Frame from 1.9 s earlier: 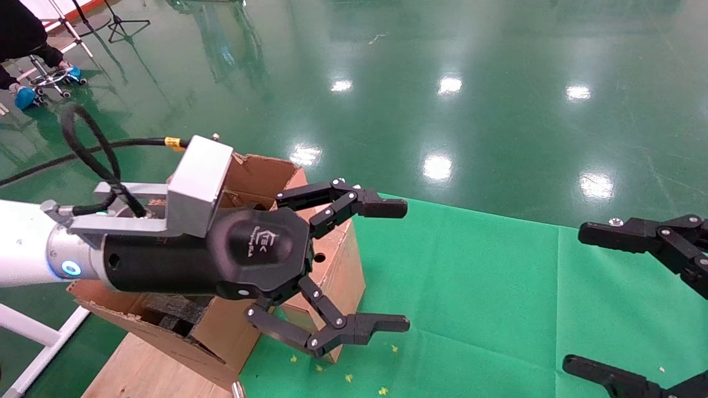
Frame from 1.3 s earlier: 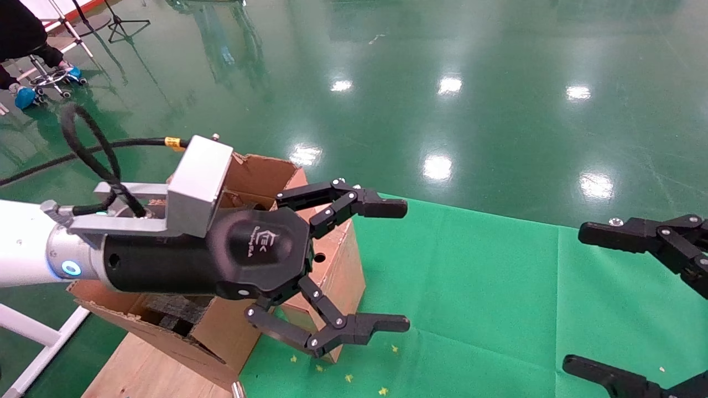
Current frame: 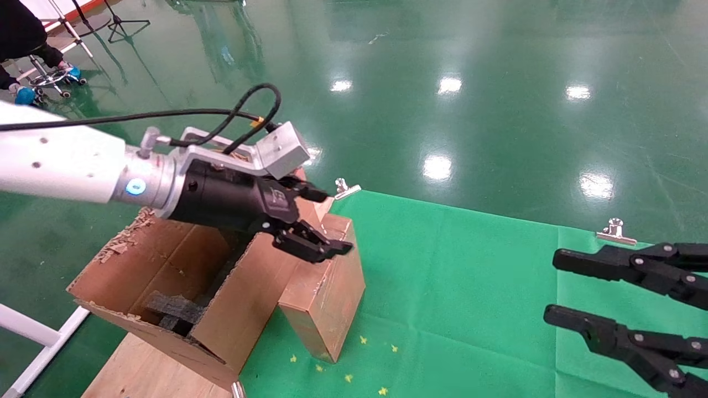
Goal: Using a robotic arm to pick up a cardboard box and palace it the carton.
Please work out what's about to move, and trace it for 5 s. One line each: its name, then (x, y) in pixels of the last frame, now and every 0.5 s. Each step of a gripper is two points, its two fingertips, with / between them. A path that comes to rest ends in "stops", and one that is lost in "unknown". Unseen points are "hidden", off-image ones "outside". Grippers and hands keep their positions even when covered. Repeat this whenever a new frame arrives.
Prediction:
small brown cardboard box: (323, 287) (323, 287) (323, 288) (323, 288) (323, 288) (271, 235) (207, 168) (173, 180) (165, 228) (173, 245) (179, 255)
robot's left gripper: (341, 259)/(328, 214) (336, 262)/(311, 231) (336, 285)/(312, 253) (336, 285)/(313, 254) (336, 283)/(317, 257) (331, 244)/(320, 231) (236, 125)/(227, 116) (168, 177)/(159, 170) (158, 206)/(150, 201) (170, 230)/(162, 226) (175, 244)/(167, 240)
robot's right gripper: (648, 366)/(656, 299) (643, 338)/(645, 319) (643, 331)/(644, 325) (643, 335)/(645, 321) (645, 357)/(652, 304) (659, 391)/(670, 285) outside/(685, 277) stops

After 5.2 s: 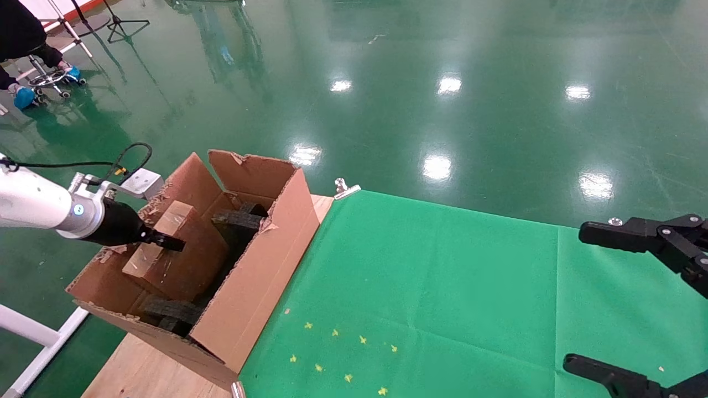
small brown cardboard box: (179, 255) (220, 289) (220, 289) (220, 289) (220, 289) (220, 289) (220, 289) hidden hidden hidden hidden
robot's left gripper: (176, 245)/(166, 240) (190, 227)/(172, 217) (208, 180)/(183, 161) (242, 182)/(219, 158) (296, 194)/(278, 162) (342, 220)/(330, 175) (376, 270)/(372, 201) (389, 342)/(396, 237) (389, 339)/(395, 236) (389, 334)/(394, 233) (389, 333)/(394, 233)

